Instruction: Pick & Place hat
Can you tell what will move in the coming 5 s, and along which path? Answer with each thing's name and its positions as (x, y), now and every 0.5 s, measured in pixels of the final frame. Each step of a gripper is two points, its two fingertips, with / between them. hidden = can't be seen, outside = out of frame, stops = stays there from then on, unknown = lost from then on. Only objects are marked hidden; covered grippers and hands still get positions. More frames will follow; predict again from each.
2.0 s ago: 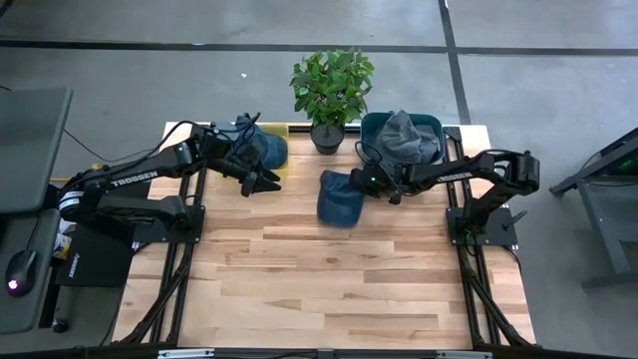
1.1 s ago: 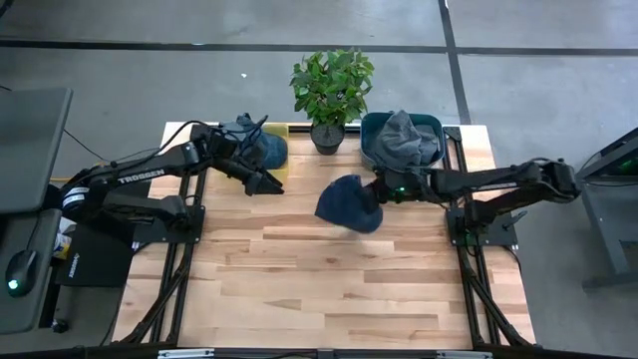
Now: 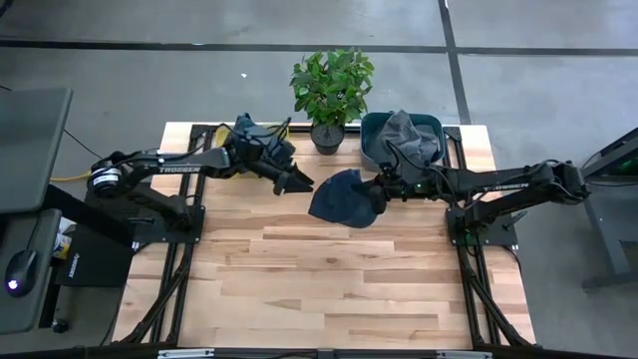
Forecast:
robot's left gripper: (313, 184)/(313, 190) (320, 187)/(321, 194) (325, 194)/(326, 204) (326, 193)/(327, 204) (330, 203)/(329, 214) (335, 206)/(334, 217) (342, 209)/(341, 220) (343, 212)/(343, 219) (343, 215)/(343, 215) stops

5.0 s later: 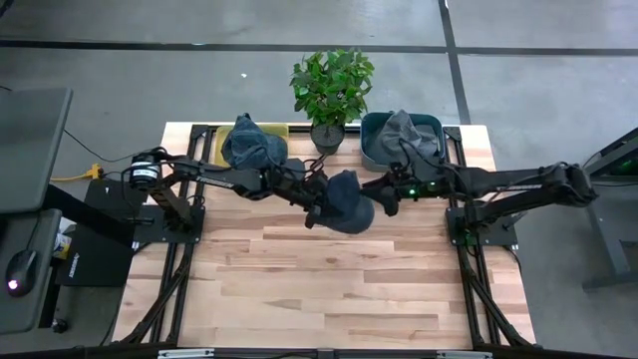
blue cap: (345, 203) (333, 194) (289, 167) (269, 153) (251, 142) (249, 142) (249, 144) (248, 148) stops
robot's left gripper: (343, 214)/(343, 214) (333, 199)/(333, 199) (295, 169)/(295, 169) (265, 139)/(265, 139) (260, 130)/(260, 130) (268, 130)/(268, 130) (266, 131)/(266, 131) (260, 136)/(260, 136) (254, 149)/(254, 149) (252, 155)/(252, 155) (252, 157)/(254, 157)
robot's right gripper: (360, 192)/(362, 187) (378, 186)/(380, 181) (378, 187)/(381, 182) (378, 184)/(382, 179) stops

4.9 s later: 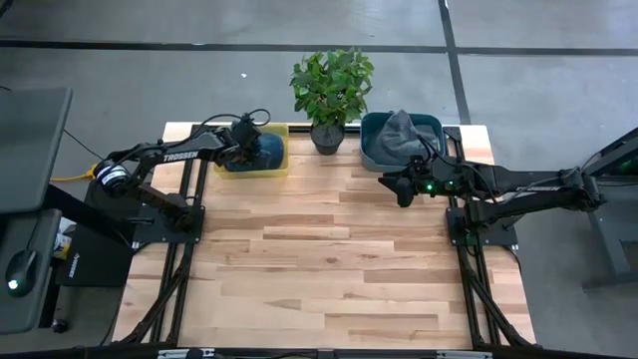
robot's left gripper: (253, 157)/(253, 157) (254, 153)/(262, 156) (252, 148)/(263, 153) (249, 147)/(260, 153) (237, 138)/(249, 144) (230, 136)/(231, 136) (256, 134)/(256, 134) (256, 126)/(256, 126) (252, 146)/(252, 146) (255, 140)/(255, 140) (254, 136)/(254, 136)

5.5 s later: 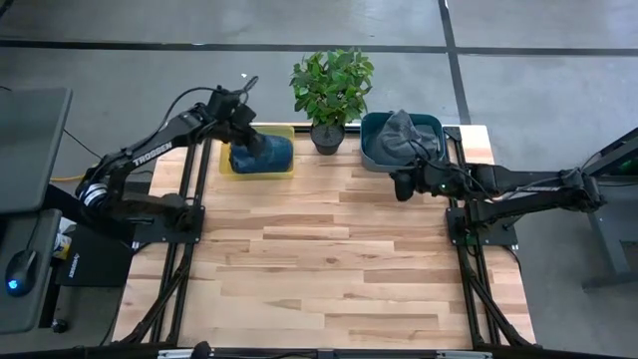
robot's left gripper: (265, 139)/(265, 139) (277, 162)/(277, 162) (273, 185)/(273, 185) (265, 197)/(265, 197) (265, 199)/(265, 199) (265, 199)/(265, 199) (265, 198)/(265, 198) (261, 198)/(261, 198) (250, 202)/(250, 202) (251, 211)/(251, 211) (252, 198)/(252, 198)
robot's right gripper: (389, 175)/(395, 172) (399, 144)/(400, 144) (396, 124)/(396, 124) (394, 109)/(394, 109) (397, 132)/(397, 132) (403, 147)/(403, 147) (404, 131)/(404, 131) (401, 126)/(401, 126) (381, 163)/(381, 163) (359, 197)/(359, 197) (368, 196)/(368, 196)

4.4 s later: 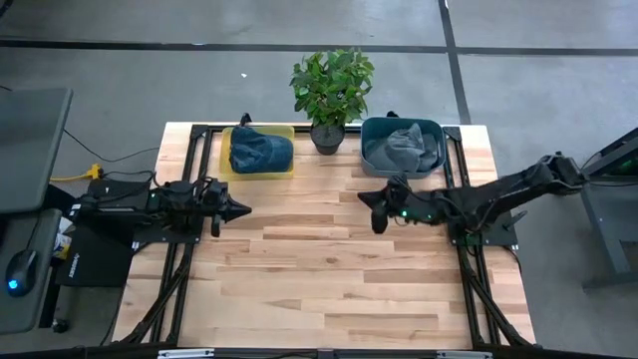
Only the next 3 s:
robot's left gripper: (251, 211)/(251, 211) (252, 199)/(252, 199) stops
robot's right gripper: (359, 195)/(359, 195) (365, 198)/(365, 198) (392, 191)/(392, 191) (399, 195)/(399, 195) stops

